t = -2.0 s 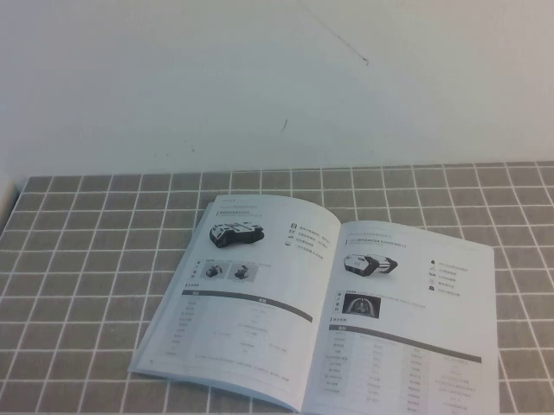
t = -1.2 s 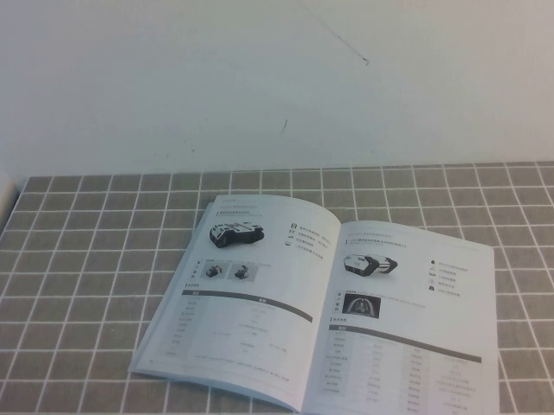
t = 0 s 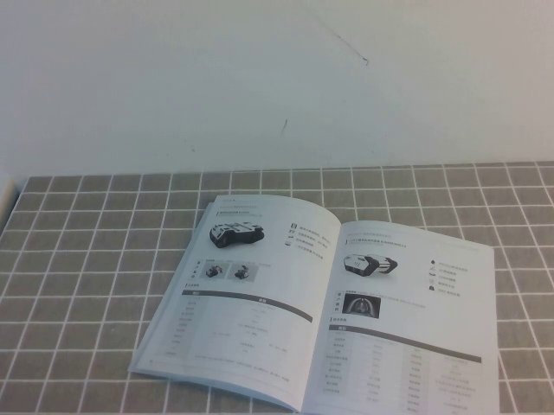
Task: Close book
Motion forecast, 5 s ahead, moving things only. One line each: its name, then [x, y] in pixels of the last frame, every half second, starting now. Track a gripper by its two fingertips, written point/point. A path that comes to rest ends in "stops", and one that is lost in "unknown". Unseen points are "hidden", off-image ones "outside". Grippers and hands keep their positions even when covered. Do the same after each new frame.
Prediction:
left gripper: outside outside outside outside outside [65, 312]/[68, 328] [88, 298]/[90, 313] [116, 280]/[118, 294] [140, 266]/[141, 280] [144, 269]/[146, 282] [155, 285]/[158, 298]
right gripper: outside outside outside outside outside outside outside outside [419, 232]/[422, 244] [399, 254]/[403, 265] [380, 260]/[385, 271]

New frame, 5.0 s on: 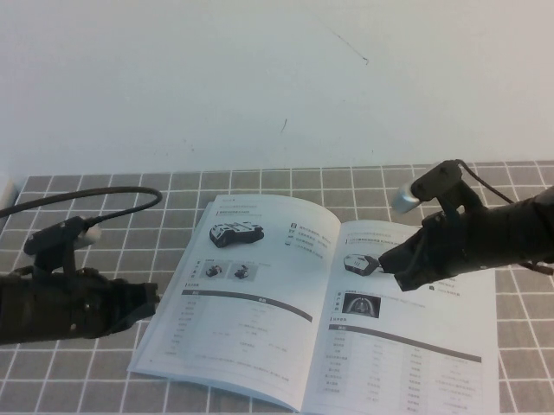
robot catalogue book: [320, 310] [320, 310] [320, 310] [320, 310] [320, 310] [324, 307] [327, 303] [318, 298] [317, 300] [316, 304] [315, 306]
left gripper: [157, 287]/[159, 300] [156, 284]/[158, 297] [155, 282]/[157, 294] [156, 289]/[158, 301] [157, 297]/[158, 308] [166, 298]/[167, 309] [193, 301]/[194, 312] [234, 280]/[235, 291] [241, 258]/[240, 268] [204, 258]/[204, 268] [181, 274]/[179, 286]
right gripper: [379, 259]/[383, 270] [398, 307]/[405, 318] [406, 320]/[413, 331] [405, 322]/[412, 334] [405, 322]/[412, 334] [405, 322]/[412, 334] [404, 322]/[411, 334] [402, 321]/[409, 333] stops

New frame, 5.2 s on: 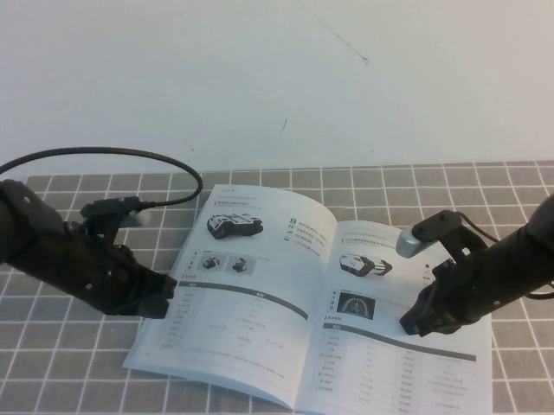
robot catalogue book: [315, 306] [314, 306] [313, 306] [338, 305] [364, 305] [390, 304] [391, 300] [397, 310] [397, 310] [398, 322] [398, 322]
left gripper: [176, 283]/[172, 295] [171, 276]/[168, 287] [181, 273]/[178, 284] [233, 269]/[231, 281] [285, 266]/[284, 277] [337, 262]/[337, 273] [352, 253]/[352, 264] [364, 221]/[364, 233] [418, 244]/[417, 257] [402, 215]/[399, 229] [291, 164]/[284, 179]
right gripper: [400, 321]/[407, 332] [399, 320]/[406, 332] [397, 320]/[404, 332] [397, 320]/[404, 332] [397, 320]/[404, 332] [397, 320]/[404, 332] [448, 307]/[454, 317] [493, 213]/[500, 227] [494, 222]/[502, 237] [466, 246]/[473, 259] [420, 293]/[427, 305]

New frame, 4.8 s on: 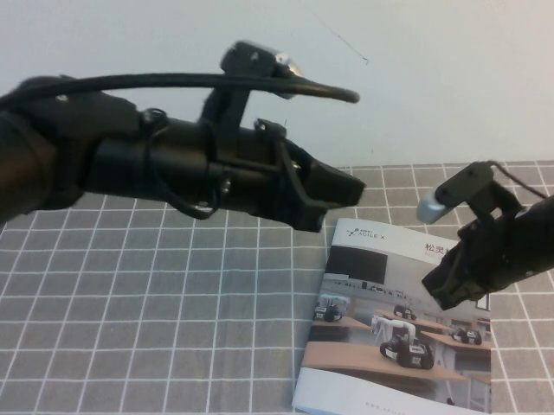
left gripper: [364, 185]/[358, 200] [182, 132]/[173, 148] outside outside [3, 349]/[15, 354] [4, 353]/[17, 356] outside outside outside outside outside
right gripper: [422, 281]/[430, 293] [415, 312]/[423, 323] outside outside outside outside outside outside outside outside outside

